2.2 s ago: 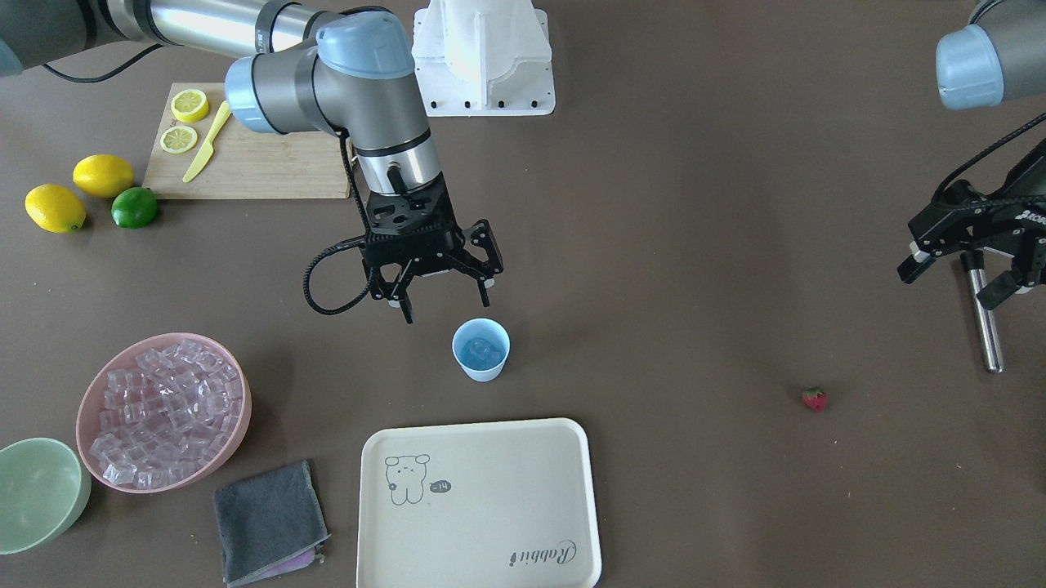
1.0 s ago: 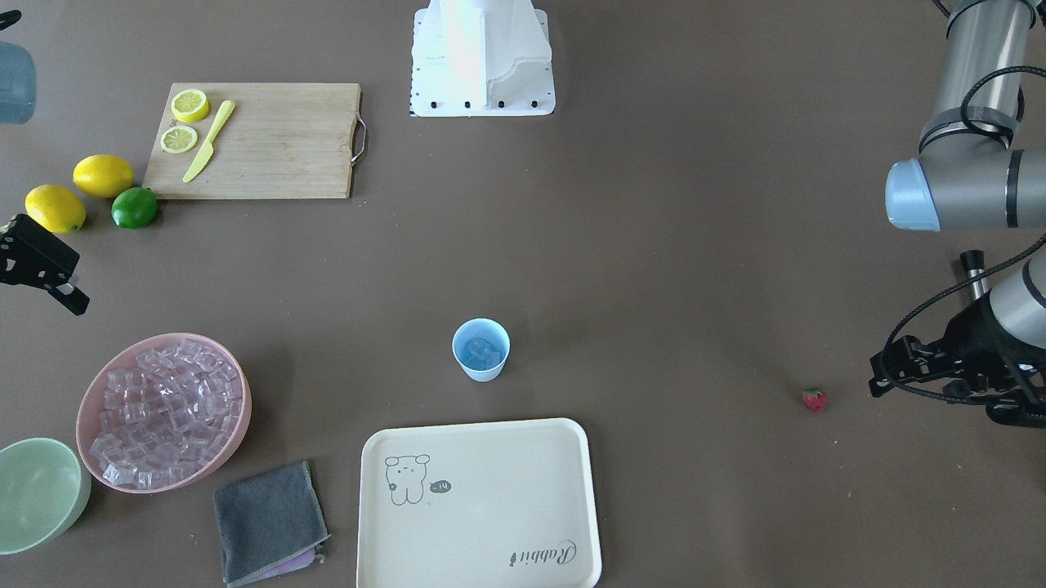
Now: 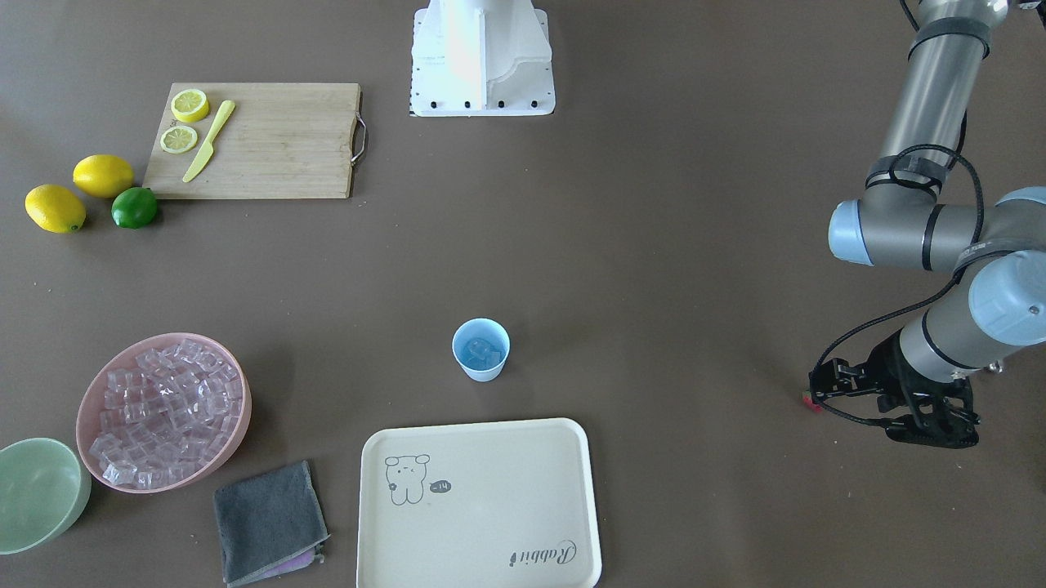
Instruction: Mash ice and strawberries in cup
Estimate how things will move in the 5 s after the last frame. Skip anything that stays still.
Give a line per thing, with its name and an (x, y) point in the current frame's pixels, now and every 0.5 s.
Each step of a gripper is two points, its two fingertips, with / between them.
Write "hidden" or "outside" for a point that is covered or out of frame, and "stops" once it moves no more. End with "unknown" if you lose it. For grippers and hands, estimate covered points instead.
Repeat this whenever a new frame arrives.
red strawberry: (814, 399) (814, 399) (814, 399) (816, 399) (819, 401) (777, 396) (703, 387) (630, 377) (557, 366) (504, 357) (477, 351)
robot's left gripper: (879, 405)/(817, 397) (850, 405)/(791, 397) (843, 404)/(788, 398) (840, 402)/(795, 398) (829, 401)/(806, 399) (820, 406)/(798, 403) (764, 403)/(740, 396) (641, 380)/(618, 372) (559, 368)/(538, 359) (506, 358)/(484, 349) (488, 358)/(467, 349)

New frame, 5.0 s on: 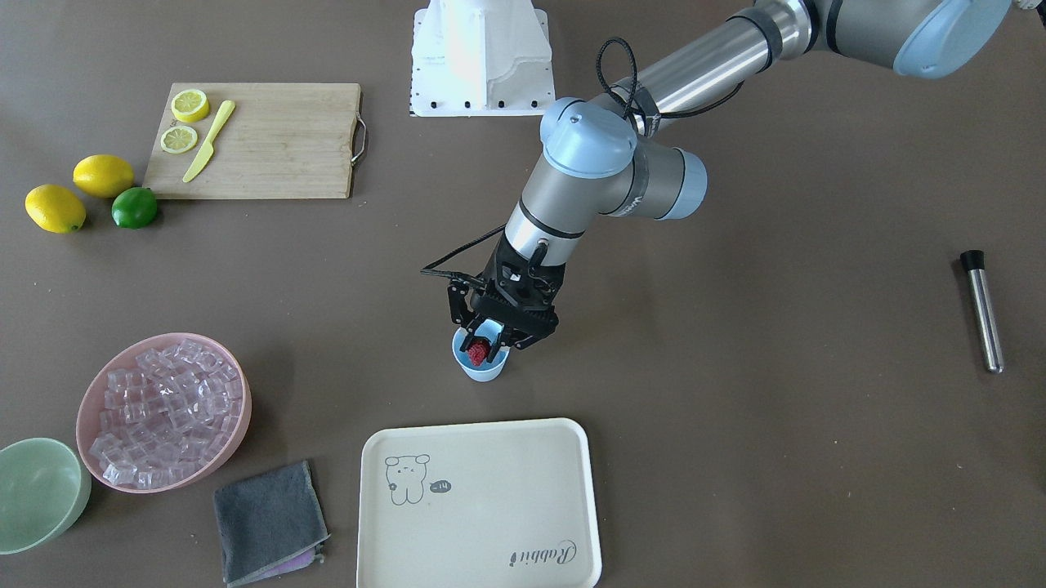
robot's left gripper: (488, 358)/(467, 349) (507, 359)/(452, 335) (629, 358)/(564, 335) (799, 358)/(735, 341) (935, 356)/(870, 342) (1003, 357)/(938, 347) (1039, 358)/(975, 349) (1042, 353)/(981, 346) (1037, 344)/(982, 339) (1008, 344)/(966, 339) (1002, 343)/(964, 338)

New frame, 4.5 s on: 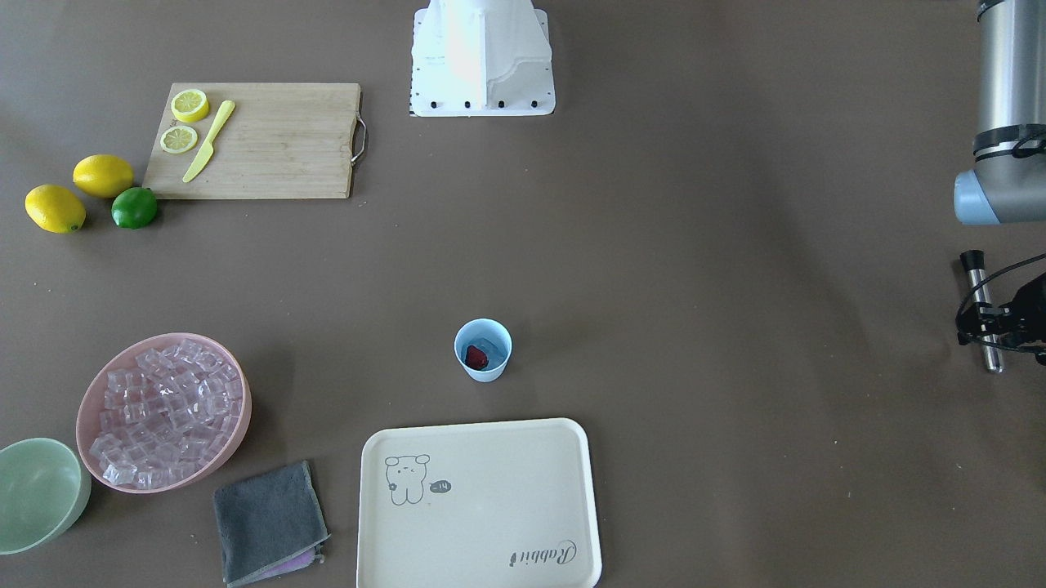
steel muddler with black tip: (982, 312) (982, 312) (982, 314) (984, 325) (977, 353) (963, 379) (883, 390) (784, 396) (668, 371) (566, 346) (532, 346)
robot's left gripper: (1007, 344)/(965, 339) (1002, 343)/(964, 338) (996, 344)/(972, 341) (1005, 359)/(988, 357) (1017, 404)/(996, 400) (1005, 430)/(982, 422) (995, 414)/(972, 402) (805, 422)/(782, 408) (634, 376)/(612, 362) (573, 349)/(551, 335) (502, 341)/(482, 327)

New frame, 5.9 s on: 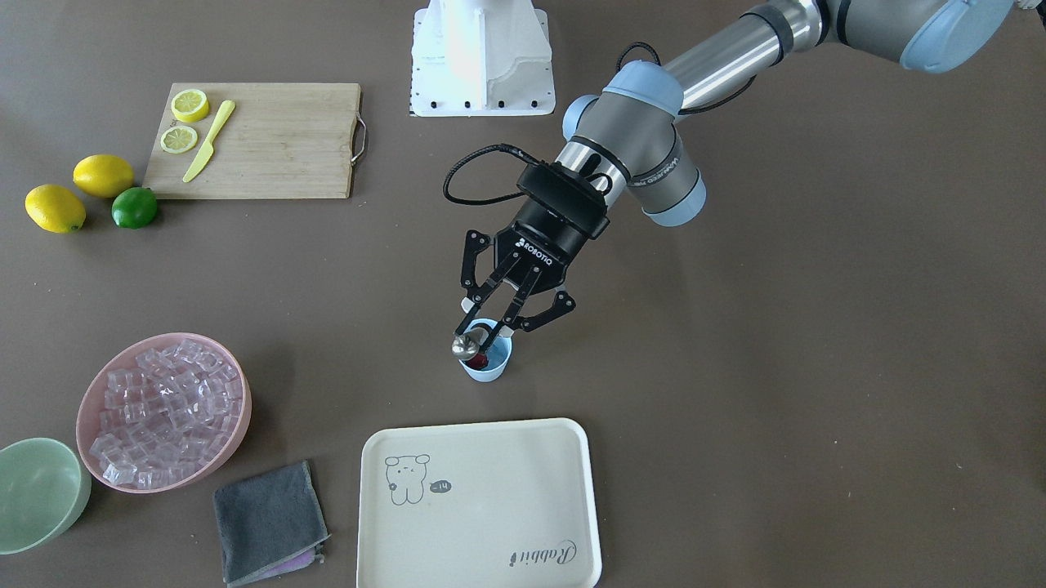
steel muddler with black tip: (471, 345) (473, 349) (475, 353) (473, 354) (461, 344) (465, 351) (471, 358) (470, 357) (468, 353) (465, 349) (538, 380)
robot's left gripper: (480, 353)/(461, 339) (483, 358)/(464, 345) (485, 363)/(466, 350) (484, 366)/(466, 353) (467, 353)/(448, 339) (476, 362)/(457, 348) (479, 366)/(460, 353) (479, 367)/(460, 355) (479, 369)/(461, 357) (476, 363)/(458, 350) (514, 380)/(493, 365)

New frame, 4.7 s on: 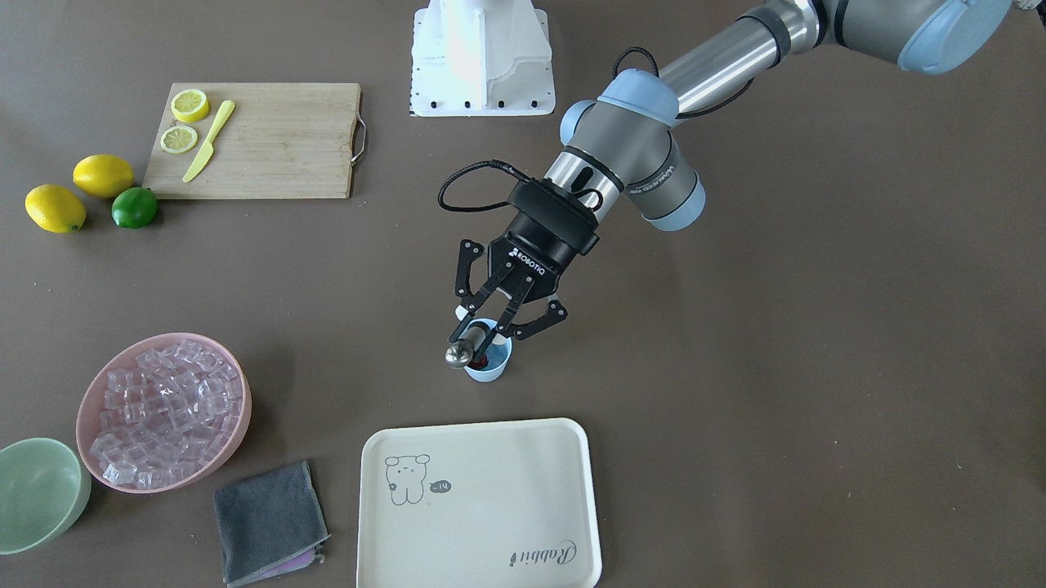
steel muddler with black tip: (464, 348) (580, 398) (709, 385) (839, 365) (970, 344) (986, 325) (986, 307) (972, 307) (964, 310) stops
robot's left gripper: (474, 359)/(455, 345) (578, 411)/(556, 395) (792, 455)/(770, 444) (959, 413)/(941, 409) (1011, 382)/(992, 380) (1018, 362)/(1000, 360) (1014, 341)/(997, 340) (998, 339)/(980, 338) (1031, 344)/(977, 341) outside outside
robot's right gripper: outside outside outside outside (14, 299)/outside (23, 303)/outside (29, 303)/outside (35, 302)/outside (37, 302)/outside (37, 303)/outside outside

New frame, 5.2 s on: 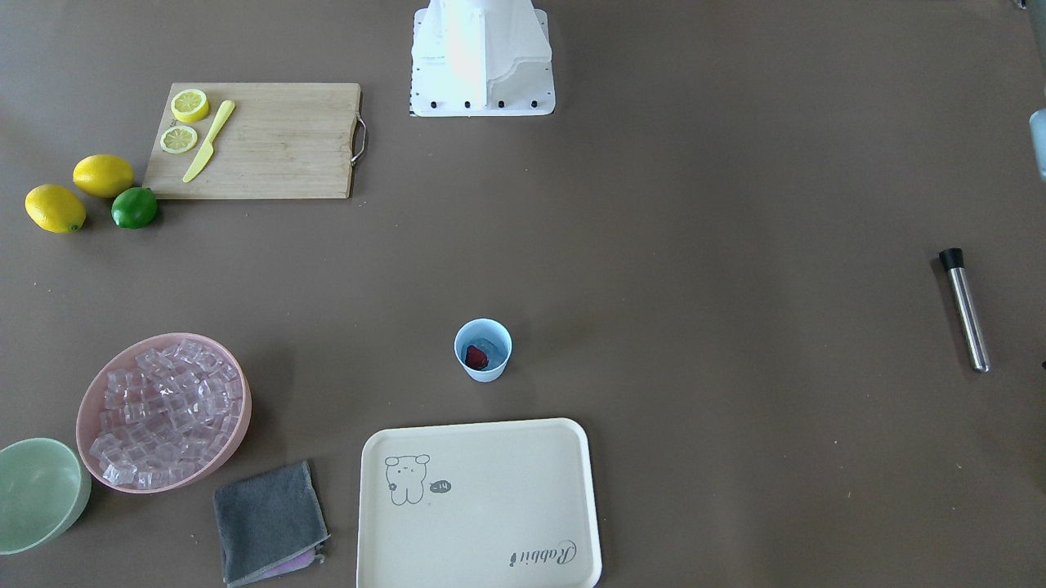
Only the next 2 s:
robot's left gripper: outside outside/(1024, 374) outside/(1021, 360) outside/(1026, 348) outside/(1027, 347)

